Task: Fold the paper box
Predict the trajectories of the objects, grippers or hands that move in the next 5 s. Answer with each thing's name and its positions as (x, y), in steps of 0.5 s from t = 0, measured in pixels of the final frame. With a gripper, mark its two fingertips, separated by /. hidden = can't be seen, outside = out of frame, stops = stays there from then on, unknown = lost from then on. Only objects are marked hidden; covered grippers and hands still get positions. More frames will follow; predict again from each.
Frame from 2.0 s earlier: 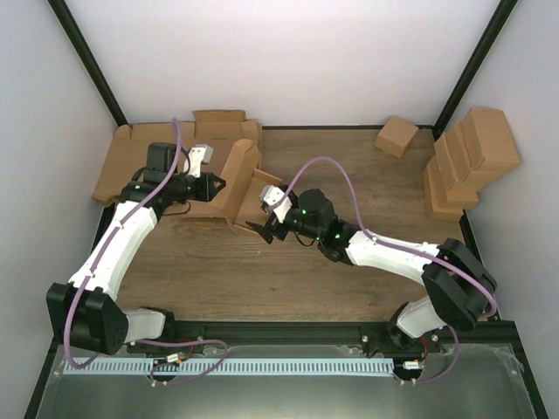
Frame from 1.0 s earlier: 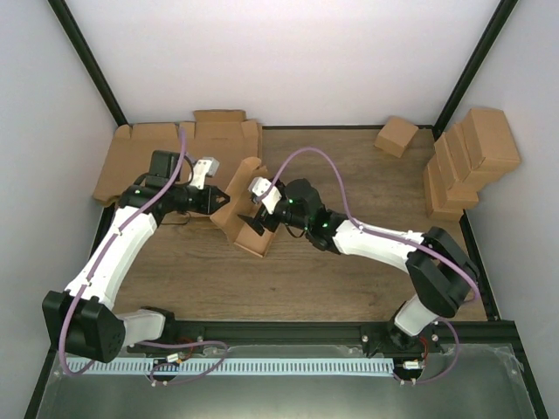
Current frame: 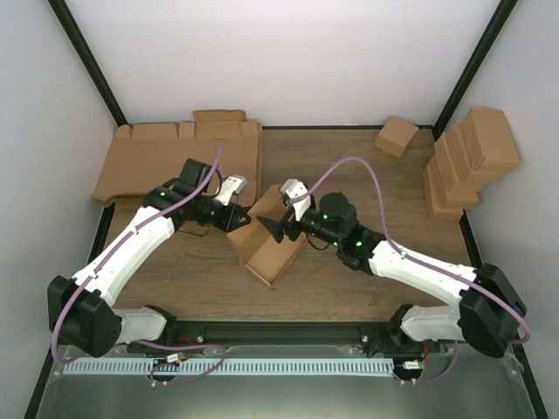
brown cardboard box: (268, 236) (267, 240) (268, 242) (276, 247) (276, 250) (278, 250) (279, 250) (278, 251) (278, 252) (278, 253) (274, 238)
robot's left gripper: (249, 220)/(249, 220) (243, 224)/(243, 224) (247, 226)/(247, 226) (258, 232)/(258, 232) (265, 236)/(266, 236) (267, 237)/(267, 237) (262, 233)/(263, 233) (261, 234)/(261, 234) (257, 234)/(258, 235) (259, 235)/(259, 236) (245, 215)/(269, 230)
robot's right gripper: (258, 217)/(280, 190) (242, 218)/(261, 190) (256, 210)/(279, 183) (289, 202)/(316, 185) (301, 211)/(329, 197) (301, 225)/(325, 207) (299, 228)/(319, 207) (296, 226)/(312, 210) (296, 226)/(301, 220) (296, 228)/(299, 224) (305, 219)/(305, 219)

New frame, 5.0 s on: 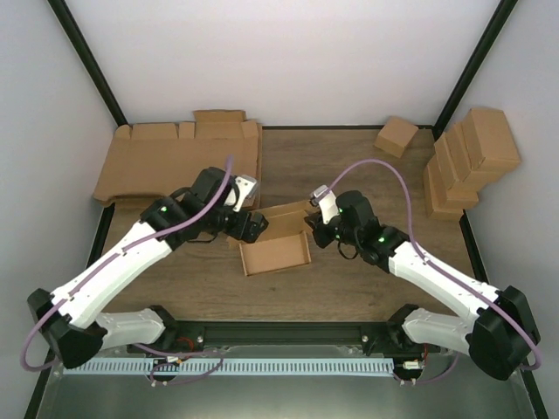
brown cardboard box: (274, 237) (273, 212) (271, 221) (271, 227) (269, 230) (270, 225) (275, 219) (276, 221) (277, 223) (278, 228) (277, 234)
robot's left gripper: (240, 211)/(267, 225) (221, 221)/(246, 226) (213, 199)/(244, 206) (231, 203)/(249, 209) (224, 205)/(240, 209) (239, 213)/(239, 213) (247, 212)/(248, 212) (246, 216)/(247, 216) (244, 221)/(249, 220) (225, 211)/(255, 212) (260, 208)/(273, 217)
robot's right gripper: (307, 218)/(307, 218) (309, 213)/(309, 213) (306, 218)/(306, 217) (305, 222)/(306, 222) (305, 224)/(305, 223) (305, 220)/(305, 220) (308, 206)/(308, 206) (305, 209)/(305, 209) (304, 210)/(304, 210) (302, 212)/(302, 212) (299, 215)/(299, 215)

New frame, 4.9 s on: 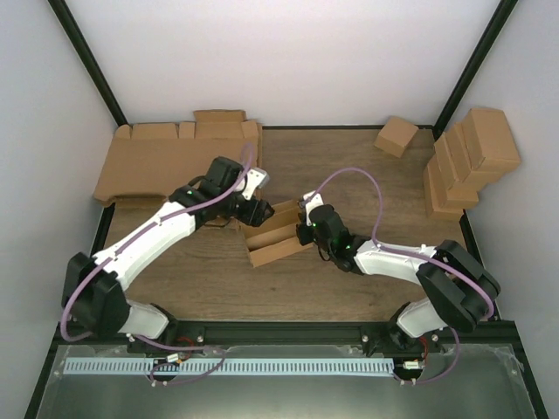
brown cardboard box: (277, 233) (278, 239) (283, 244) stops
robot's left gripper: (257, 204)/(273, 212) (268, 218)/(270, 220) (270, 234)/(270, 235) (268, 232)/(273, 235) (273, 232)/(273, 232) (280, 239)/(280, 240) (272, 237)/(285, 245) (267, 236)/(282, 245) (262, 242)/(275, 249) (270, 227)/(287, 238) (237, 227)/(267, 231)
robot's right gripper: (299, 215)/(300, 215) (297, 216)/(298, 216) (294, 217)/(308, 210) (307, 230)/(331, 227) (297, 258)/(310, 263) (290, 253)/(299, 256) (286, 246)/(300, 247) (305, 229)/(320, 228) (301, 232)/(309, 231) (306, 232)/(318, 229) (302, 217)/(316, 202)

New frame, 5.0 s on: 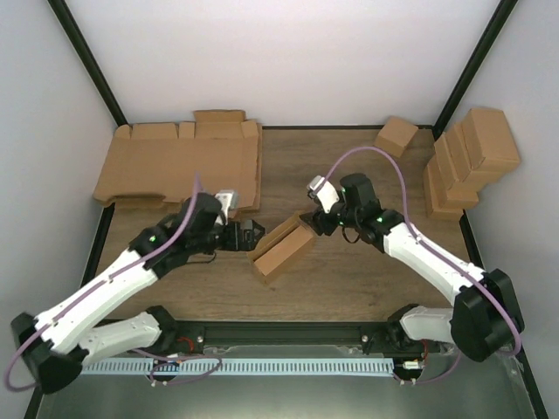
brown cardboard box: (282, 247) (282, 248) (282, 249) (282, 248) (279, 247) (283, 233) (289, 230) stops
robot's left gripper: (235, 229)/(264, 231) (235, 256)/(257, 248) (242, 264)/(256, 256) (250, 261)/(258, 257) (252, 260)/(253, 259) (252, 250)/(253, 250) (265, 229)/(266, 229) (265, 231)/(268, 231) (251, 223)/(263, 222) (252, 225)/(259, 225) (254, 225)/(254, 225)
robot's right gripper: (301, 216)/(315, 200) (299, 221)/(303, 201) (299, 218)/(302, 201) (300, 218)/(302, 209) (300, 213)/(300, 213) (302, 204)/(302, 204) (322, 211)/(322, 211) (321, 209)/(321, 209) (317, 208)/(317, 208) stops

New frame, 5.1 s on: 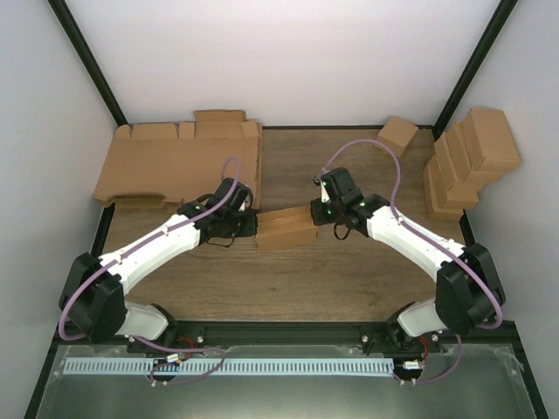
robot's right gripper: (315, 209)/(315, 209) (314, 212)/(315, 212) (313, 212)/(314, 212) (312, 213)/(313, 213) (313, 221)/(317, 220) (314, 221)/(314, 221) (315, 223)/(315, 223) (314, 225)/(315, 225) (316, 226)/(316, 226) (315, 227)/(315, 227) (314, 230)/(320, 229)

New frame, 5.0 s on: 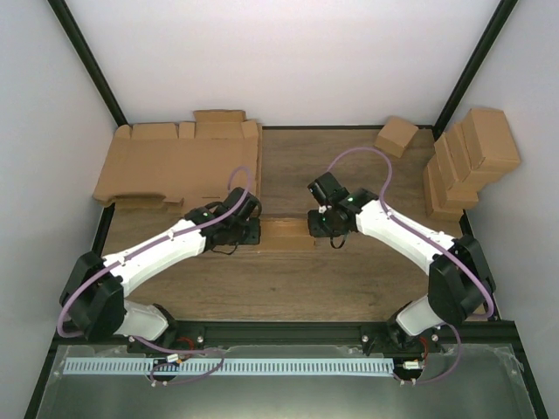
robot's left gripper: (248, 232)/(260, 232) (249, 225)/(257, 225) (250, 227)/(254, 227) (252, 229)/(253, 229) (248, 236)/(256, 236) (236, 217)/(255, 214) (246, 223)/(251, 220) (251, 224)/(256, 221) stops
robot's right gripper: (314, 229)/(320, 229) (314, 224)/(319, 224) (315, 224)/(318, 223) (317, 226)/(317, 226) (316, 231)/(318, 231) (314, 213)/(333, 215) (322, 216)/(328, 220) (317, 219)/(322, 222) (315, 220)/(319, 223) (311, 217)/(316, 220) (313, 217)/(316, 220)

